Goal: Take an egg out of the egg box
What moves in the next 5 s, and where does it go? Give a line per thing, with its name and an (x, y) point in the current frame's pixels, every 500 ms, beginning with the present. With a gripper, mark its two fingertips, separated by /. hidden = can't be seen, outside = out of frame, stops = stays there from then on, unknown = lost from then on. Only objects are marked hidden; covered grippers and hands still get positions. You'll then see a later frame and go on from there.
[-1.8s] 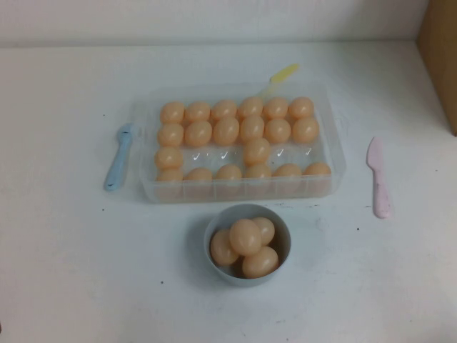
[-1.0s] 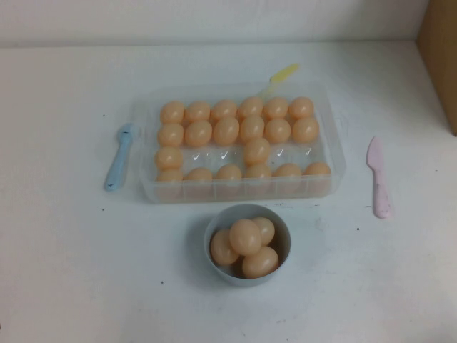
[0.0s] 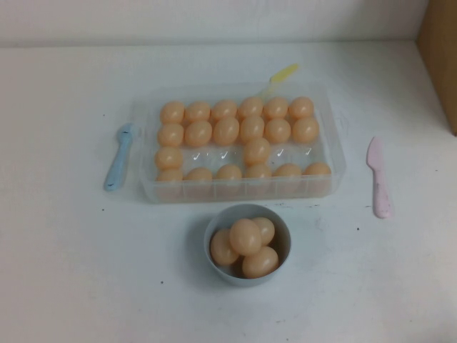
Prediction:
robot's left gripper: outside (27, 220)/(27, 220) (84, 156)/(84, 156) (144, 91)/(144, 91) (159, 93)/(180, 103) (171, 86)/(197, 99) (171, 99)/(195, 111) (167, 96)/(190, 108) (167, 104)/(189, 116) (168, 106)/(187, 117) (169, 105)/(181, 112)

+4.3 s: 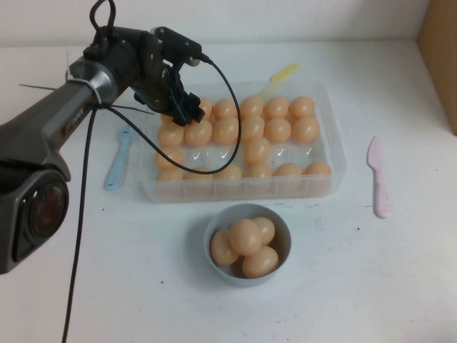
clear plastic egg box: (242, 141) (242, 141) (243, 141) (243, 141) (246, 138) (249, 136) (251, 137) (251, 137) (251, 137) (246, 137) (240, 136)
robot's left gripper: (167, 106)/(189, 118) (169, 106)/(182, 113) (173, 100)/(182, 105) (166, 102)/(192, 116) (169, 102)/(194, 116) (172, 104)/(186, 112) (178, 100)/(182, 102) (169, 97)/(187, 107) (167, 107)/(192, 118) (166, 105)/(191, 116) (153, 102)/(180, 108)

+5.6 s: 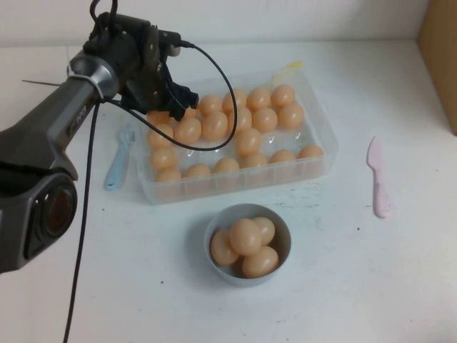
brown egg: (159, 116) (160, 114) (161, 114) (166, 111) (192, 100) (231, 156) (255, 206) (263, 223) (266, 234) stops
clear plastic egg box: (234, 135) (228, 140) (227, 144) stops
brown egg: (245, 237) (245, 237) (245, 237) (245, 237) (245, 237) (245, 237) (245, 237) (243, 240) (239, 246) (234, 255) (232, 258)
robot's left gripper: (149, 111)/(177, 116) (151, 114)/(169, 118) (153, 111)/(171, 116) (159, 103)/(177, 108) (179, 93)/(198, 102) (206, 145)/(225, 159) (264, 191)/(284, 208) (268, 212)/(284, 230) (264, 224)/(280, 241) (252, 224)/(272, 245) (241, 204)/(268, 232)

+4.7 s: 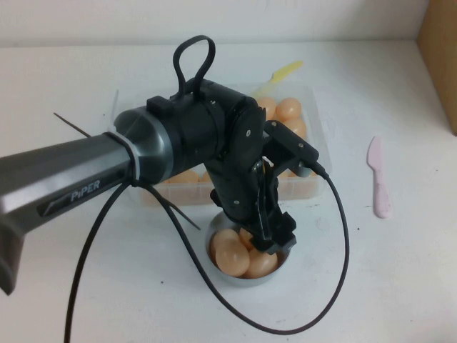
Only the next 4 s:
brown egg: (262, 236) (268, 235) (273, 234) stops
robot's left gripper: (248, 221)/(273, 247) (231, 177)/(254, 200) (190, 177)/(191, 177) (89, 220)/(90, 220) (37, 281)/(37, 281) (11, 262)/(11, 262) outside outside unknown

